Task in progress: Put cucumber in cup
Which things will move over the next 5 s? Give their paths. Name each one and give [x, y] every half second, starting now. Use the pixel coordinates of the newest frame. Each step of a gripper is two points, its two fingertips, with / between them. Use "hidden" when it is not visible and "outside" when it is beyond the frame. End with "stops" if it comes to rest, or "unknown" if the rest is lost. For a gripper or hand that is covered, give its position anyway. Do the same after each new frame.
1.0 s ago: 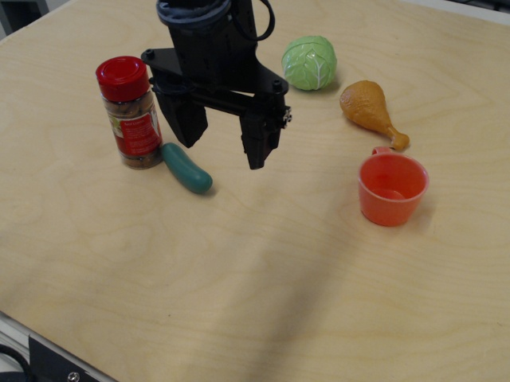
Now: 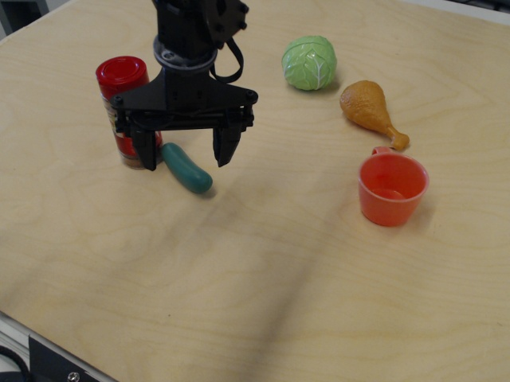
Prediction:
dark green toy cucumber: [186, 169] [186, 169] [186, 169] [192, 164] [195, 164] [216, 129] [301, 106] [386, 148] [407, 155] [405, 157] [399, 166]
black robot gripper: [151, 169]/[222, 166] [148, 166]/[210, 150] [160, 177]/[218, 155] [185, 189]/[226, 174] [199, 199]/[229, 189] [216, 168]/[249, 160] [291, 146]/[329, 139] [363, 188]/[405, 188] [386, 195]/[426, 196] [384, 194]/[424, 195] [376, 195]/[425, 196]

